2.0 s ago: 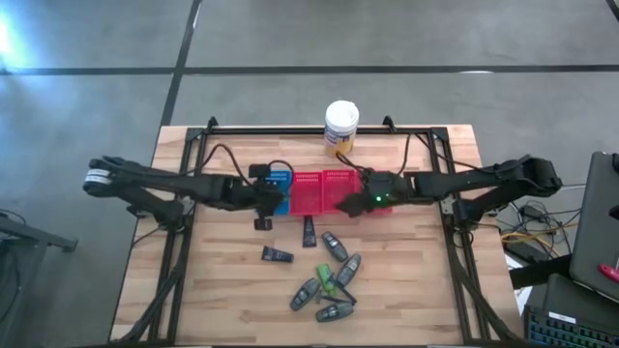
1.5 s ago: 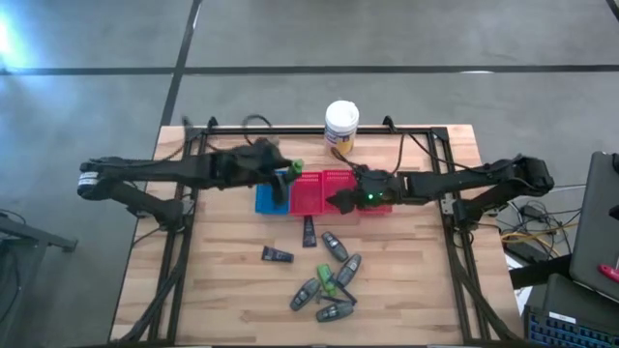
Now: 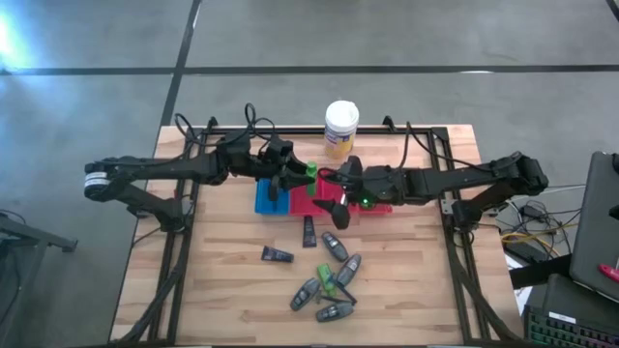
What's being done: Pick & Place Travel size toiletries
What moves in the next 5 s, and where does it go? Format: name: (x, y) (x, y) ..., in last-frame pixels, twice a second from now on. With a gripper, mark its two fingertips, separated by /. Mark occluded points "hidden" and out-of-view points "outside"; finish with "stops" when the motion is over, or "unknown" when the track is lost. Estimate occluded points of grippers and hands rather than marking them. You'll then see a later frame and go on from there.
small green bottle: (311, 179) (314, 180) (316, 180) (318, 181) (323, 184) (347, 190) (374, 197) stops
robot's left gripper: (317, 172)/(315, 180) (321, 174)/(320, 181) (321, 176)/(319, 184) (324, 178)/(322, 186) (323, 178)/(322, 187) (304, 180)/(306, 191) (280, 180)/(284, 192) (261, 221)/(256, 235) (277, 243)/(271, 257) (291, 253)/(287, 268) (288, 253)/(286, 263)
robot's right gripper: (312, 201)/(320, 178) (306, 203)/(313, 181) (307, 195)/(312, 180) (309, 190)/(312, 183) (314, 193)/(317, 187) (347, 197)/(352, 193) (369, 197)/(377, 196) (361, 194)/(376, 190) (361, 189)/(380, 181) (373, 192)/(390, 180) (382, 189)/(398, 179)

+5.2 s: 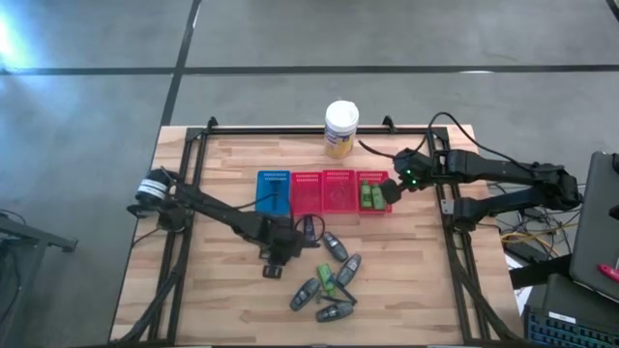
dark navy tube: hidden (298, 180) (306, 189) (309, 192) (311, 194) (311, 194) (311, 194) (311, 194) (311, 194) (311, 194) hidden
dark navy tube: (309, 232) (309, 232) (309, 232) (309, 232) (309, 232) (309, 233) (306, 239) (299, 246) (298, 246) (304, 227) (316, 182)
robot's left gripper: (289, 251)/(287, 259) (303, 165)/(310, 168) (308, 175)/(315, 176) (310, 177)/(319, 183) (312, 227)/(303, 237) (316, 219)/(306, 228) (306, 227)/(297, 236) (298, 237)/(288, 246) (292, 235)/(285, 242) (299, 221)/(295, 228) (311, 192)/(317, 194)
robot's right gripper: (382, 190)/(399, 180) (381, 184)/(398, 175) (380, 182)/(397, 173) (380, 182)/(398, 173) (379, 194)/(395, 183) (378, 198)/(394, 188) (378, 198)/(394, 187) (378, 197)/(394, 186) (379, 196)/(394, 185) (382, 223)/(392, 208) (382, 217)/(398, 205)

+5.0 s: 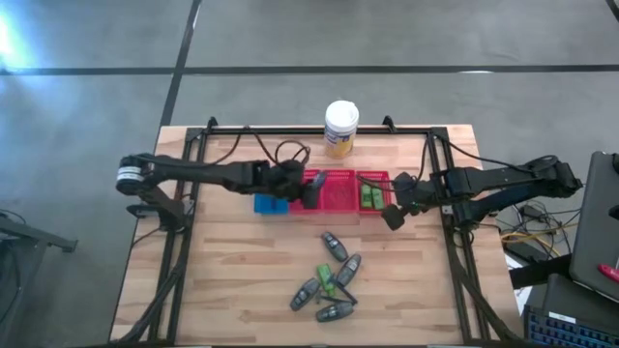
dark navy tube: (316, 182) (309, 188) (301, 194) stops
small gray bottle: (348, 270) (348, 270) (348, 270) (348, 270) hidden hidden hidden (347, 199) (337, 197) stops
robot's left gripper: (311, 192)/(317, 194) (300, 193)/(306, 193) (300, 189)/(310, 191) (291, 200)/(297, 211) (282, 202)/(287, 213) (280, 202)/(285, 213) (278, 198)/(281, 210) (275, 191)/(279, 204) stops
robot's right gripper: (382, 217)/(398, 205) (381, 236)/(390, 218) (380, 262)/(373, 238) (362, 281)/(346, 261) (358, 283)/(344, 267) (354, 283)/(345, 271) (355, 272)/(349, 260) (334, 200)/(343, 194) (329, 186)/(344, 183) (338, 244)/(352, 229) (332, 256)/(347, 242)

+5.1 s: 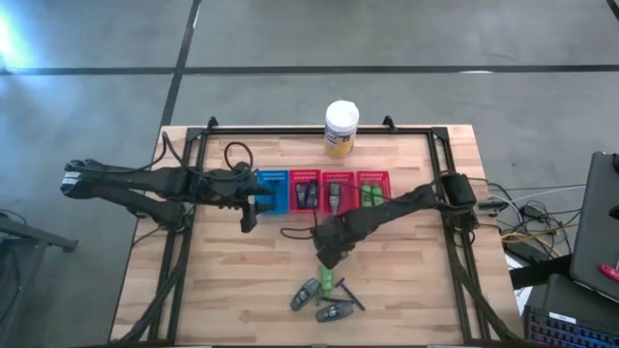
robot's left gripper: (272, 193)/(275, 206) (267, 195)/(269, 208) (266, 191)/(269, 204) (265, 201)/(267, 214) (282, 245)/(283, 256) (300, 268)/(306, 281) (303, 279)/(315, 300) (297, 278)/(308, 298) (304, 261)/(309, 275) (319, 238)/(321, 255) (328, 232)/(331, 247)
robot's right gripper: (332, 256)/(347, 241) (338, 243)/(347, 236) (333, 193)/(348, 191) (340, 236)/(352, 219) (365, 281)/(365, 257) (376, 286)/(376, 262) (395, 284)/(395, 261) (394, 286)/(396, 263) (380, 275)/(388, 258) (345, 242)/(351, 237) (338, 248)/(348, 241)

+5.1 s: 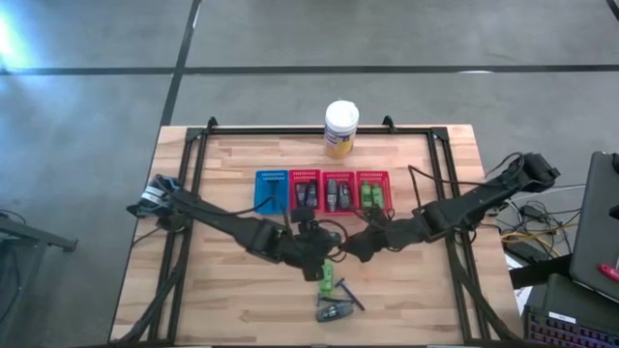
small gray bottle: hidden hidden (333, 215) (335, 203) (338, 190) stops
robot's left gripper: (328, 231)/(331, 247) (323, 218)/(330, 233) (344, 212)/(342, 224) (344, 193)/(345, 203) (344, 182)/(345, 190) (348, 183)/(349, 191) (348, 182)/(350, 189) (349, 181)/(350, 189) (349, 182)/(351, 192) (327, 184)/(330, 197) (289, 172)/(295, 184)
robot's right gripper: (338, 247)/(348, 240) (351, 248)/(359, 233) (347, 244)/(350, 224) (338, 228)/(341, 210) (332, 207)/(338, 193) (330, 201)/(337, 190) (330, 199)/(338, 188) (332, 199)/(336, 192) (332, 198)/(336, 192) (334, 199)/(339, 194) (336, 191)/(344, 190)

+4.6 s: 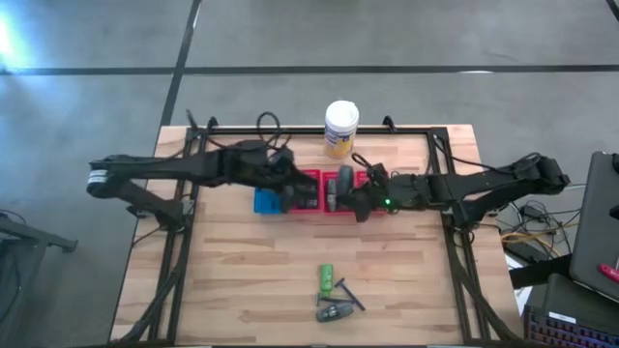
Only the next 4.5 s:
small green bottle: (327, 279) (327, 279) (327, 279) (327, 279) (326, 281) (322, 283) (312, 285) (309, 285) (308, 292) (306, 296)
robot's left gripper: (316, 181)/(320, 195) (286, 173)/(293, 186) (284, 189)/(289, 203) (291, 233)/(301, 243) (310, 257)/(324, 267) (314, 266)/(328, 277) (309, 252)/(310, 266) (306, 264)/(304, 279) (317, 277)/(303, 282) (308, 280)/(294, 286)
robot's right gripper: (336, 196)/(341, 192) (336, 194)/(345, 193) (334, 198)/(348, 194) (371, 242)/(388, 234) (387, 263)/(406, 254) stops

